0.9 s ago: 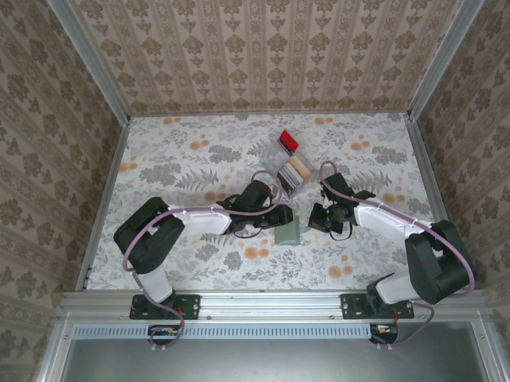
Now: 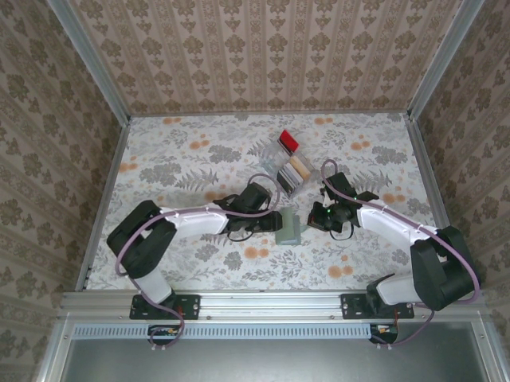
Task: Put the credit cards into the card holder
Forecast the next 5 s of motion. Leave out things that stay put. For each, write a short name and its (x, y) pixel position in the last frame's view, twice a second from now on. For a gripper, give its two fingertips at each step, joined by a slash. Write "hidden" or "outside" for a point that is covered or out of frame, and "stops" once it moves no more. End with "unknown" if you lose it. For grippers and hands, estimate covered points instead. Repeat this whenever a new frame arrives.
robot's right gripper: (310, 224)/(310, 224) (304, 221)/(304, 221) (295, 227)/(295, 227) (291, 228)/(291, 228) (290, 228)/(291, 228) (292, 226)/(292, 226) stops

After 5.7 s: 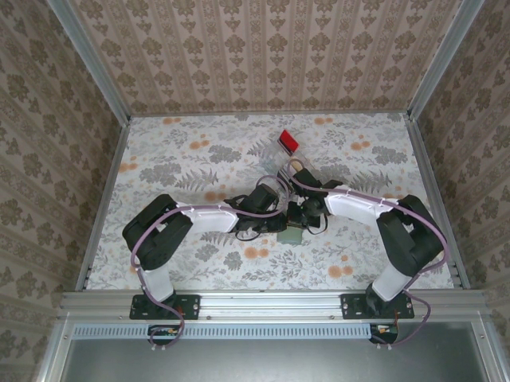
robot's left gripper: (278, 226)/(284, 226) (277, 226)/(283, 226) (277, 226)/(283, 226) (277, 226)/(283, 226) (275, 228)/(281, 227) (269, 234)/(275, 233) (269, 234)/(275, 233) (252, 217)/(269, 218) (149, 195)/(178, 186) (140, 202)/(169, 196) (146, 186)/(174, 183)
robot's right gripper: (292, 225)/(292, 225) (291, 226)/(292, 226) (290, 217)/(295, 218) (293, 223)/(293, 223) (291, 225)/(291, 225) (288, 231)/(288, 232) (287, 234)/(288, 234) (316, 189)/(337, 193) (350, 189)/(375, 191) (343, 179)/(371, 180) (346, 176)/(374, 179)

